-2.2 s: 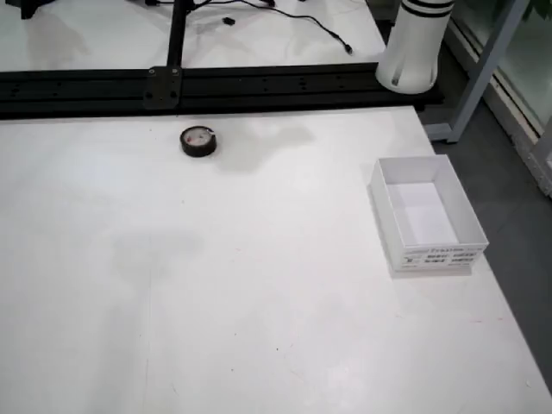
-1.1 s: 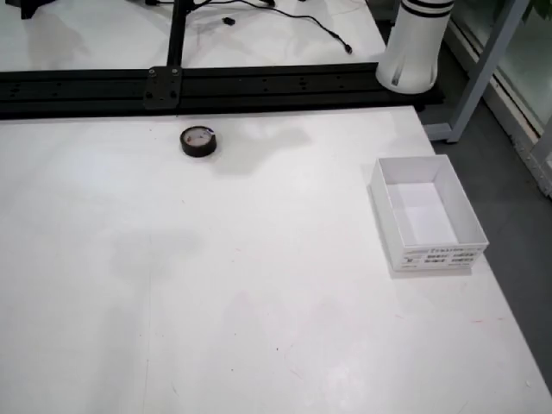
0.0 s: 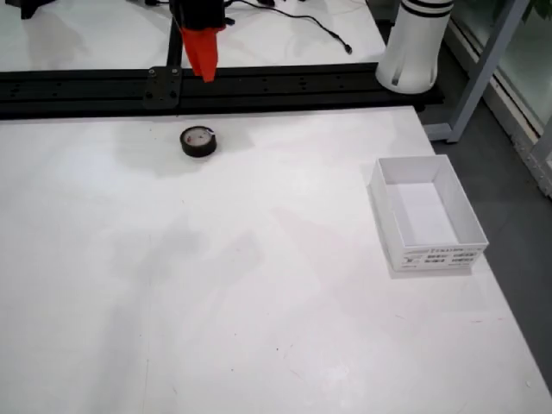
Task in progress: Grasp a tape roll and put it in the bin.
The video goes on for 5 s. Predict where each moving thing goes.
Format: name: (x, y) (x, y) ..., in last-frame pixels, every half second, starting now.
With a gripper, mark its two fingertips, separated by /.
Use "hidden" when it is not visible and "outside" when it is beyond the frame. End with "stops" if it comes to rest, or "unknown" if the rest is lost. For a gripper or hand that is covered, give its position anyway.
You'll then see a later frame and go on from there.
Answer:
black tape roll: (198, 141) (198, 141) (198, 141) (198, 141) (198, 141) (198, 145) (200, 139) (223, 118) (288, 94) (362, 101) (409, 132)
red robot gripper: (198, 74)/(209, 81) (196, 90)/(207, 98) (193, 111)/(204, 120) (196, 127)/(206, 136) (196, 139)/(207, 148) (198, 148)/(207, 157) (202, 142)/(209, 149) (227, 120)/(235, 125) (297, 92)/(307, 98) (373, 98)/(385, 105) (420, 131)/(433, 136)

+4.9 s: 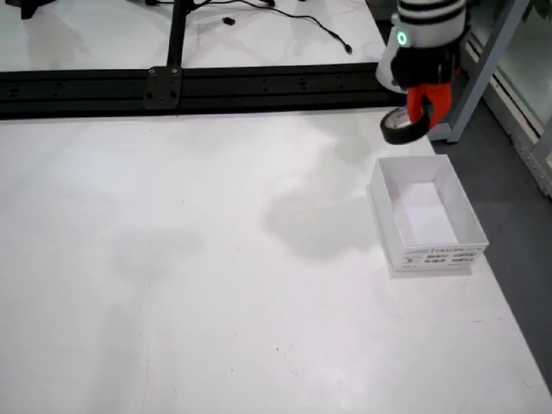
black tape roll: (405, 124) (419, 163) (423, 192) (424, 206) (425, 214) stops
red robot gripper: (417, 122)/(430, 127) (429, 164)/(442, 168) (433, 194)/(446, 199) (422, 208)/(439, 214) (404, 214)/(429, 222) (423, 200)/(437, 205) (408, 154)/(414, 154) outside outside outside outside

